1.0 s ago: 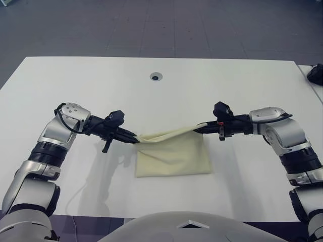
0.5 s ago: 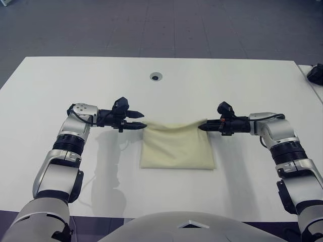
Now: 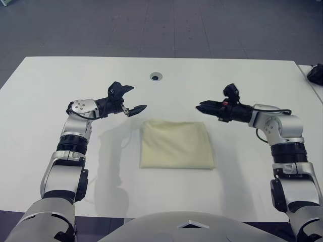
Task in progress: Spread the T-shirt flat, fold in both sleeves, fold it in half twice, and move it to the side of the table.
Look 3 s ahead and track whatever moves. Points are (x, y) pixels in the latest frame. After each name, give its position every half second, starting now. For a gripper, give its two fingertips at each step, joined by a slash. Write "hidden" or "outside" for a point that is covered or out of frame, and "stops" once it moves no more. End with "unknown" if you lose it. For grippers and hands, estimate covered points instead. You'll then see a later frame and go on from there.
pale yellow T-shirt: (177, 145) (177, 145) (177, 144) (195, 132) (239, 109) (270, 115) (270, 115)
left gripper: (134, 88)/(147, 105) (158, 103)/(169, 123) (151, 102)/(163, 121) (130, 80)/(147, 99) (114, 54)/(138, 74) (123, 64)/(149, 80) (111, 68)/(139, 75)
right gripper: (195, 107)/(199, 103) (163, 142)/(164, 141) (166, 142)/(167, 141) (187, 128)/(187, 126) (237, 101)/(238, 99) (259, 101)/(265, 100) (219, 92)/(238, 88)

